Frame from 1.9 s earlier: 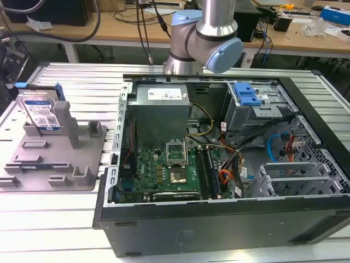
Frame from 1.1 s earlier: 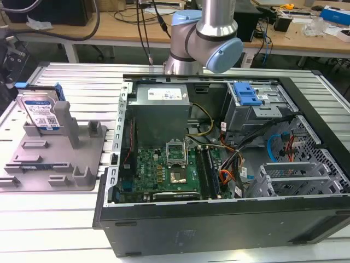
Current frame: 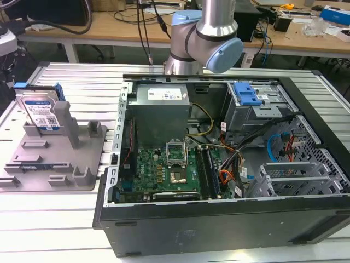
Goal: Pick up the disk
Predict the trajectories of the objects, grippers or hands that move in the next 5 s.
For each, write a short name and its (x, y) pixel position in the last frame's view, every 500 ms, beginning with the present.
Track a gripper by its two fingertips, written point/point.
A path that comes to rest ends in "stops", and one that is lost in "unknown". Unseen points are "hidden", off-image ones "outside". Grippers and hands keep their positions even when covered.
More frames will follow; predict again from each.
gripper: (0, 102)/(14, 98) (0, 102)/(14, 98) (0, 103)/(14, 99) (1, 103)/(16, 98) (2, 101)/(20, 95) (4, 102)/(21, 94) (5, 103)/(21, 94) (5, 105)/(21, 94) (6, 107)/(20, 94) (8, 106)/(21, 92) (10, 102)/(23, 90)

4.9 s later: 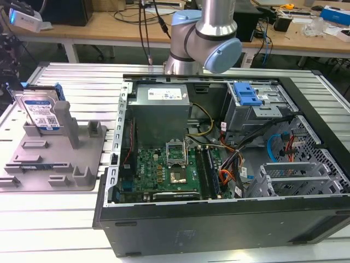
gripper: (9, 103)/(22, 90) (13, 98)/(24, 85) (17, 92)/(26, 80) (22, 85)/(30, 74) (23, 83)/(30, 73) (21, 84)/(28, 74) (20, 85)/(26, 76) (18, 88)/(26, 78) (18, 91)/(26, 81) (20, 96)/(28, 84) (21, 98)/(29, 86)

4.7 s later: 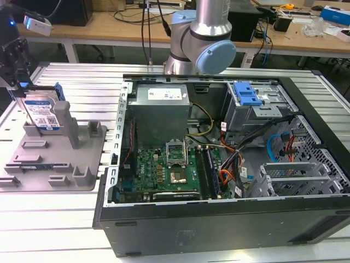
gripper: (20, 98)/(28, 85) (21, 99)/(29, 87) (22, 100)/(30, 88) (23, 102)/(30, 89) (24, 103)/(31, 91) (24, 104)/(31, 92) (25, 105)/(32, 92) (25, 105)/(32, 92) (25, 105)/(31, 93) (25, 104)/(30, 96) (26, 104)/(29, 97)

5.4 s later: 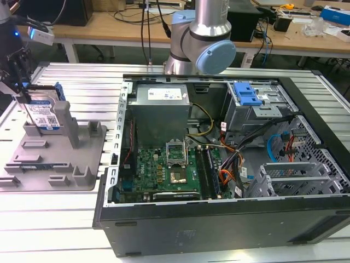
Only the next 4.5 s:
hard disk in blue caddy: (42, 109) (41, 108) (38, 103) (34, 95) (29, 83) (24, 70) (18, 57) (13, 44) (10, 36) (7, 30)
gripper: (26, 104)/(29, 97) (24, 102)/(28, 96) (20, 96)/(24, 90) (15, 88)/(19, 82) (12, 72)/(15, 66) (8, 56)/(10, 50) (4, 40)/(5, 34) (1, 24)/(1, 18) (0, 14)/(0, 9) (0, 7)/(0, 2)

